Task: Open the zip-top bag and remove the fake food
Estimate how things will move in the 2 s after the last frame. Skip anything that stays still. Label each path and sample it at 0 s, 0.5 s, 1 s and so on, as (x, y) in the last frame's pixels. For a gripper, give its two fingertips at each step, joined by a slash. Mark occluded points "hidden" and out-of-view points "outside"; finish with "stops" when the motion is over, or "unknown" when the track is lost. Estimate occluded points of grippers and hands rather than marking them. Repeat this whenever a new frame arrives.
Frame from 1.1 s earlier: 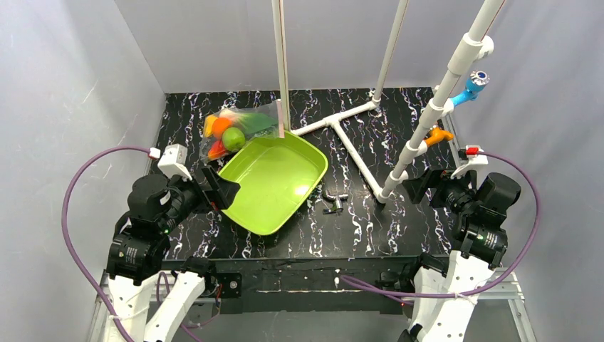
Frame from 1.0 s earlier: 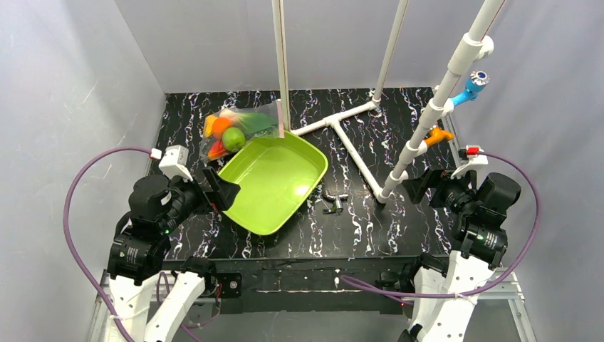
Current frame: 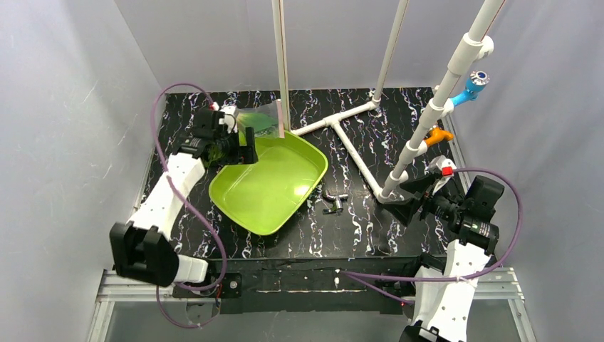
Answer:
robot's left gripper: (233, 158)/(258, 158) (247, 131)/(268, 146) (245, 128)/(261, 141) (246, 127)/(258, 136) (249, 131)/(252, 134)

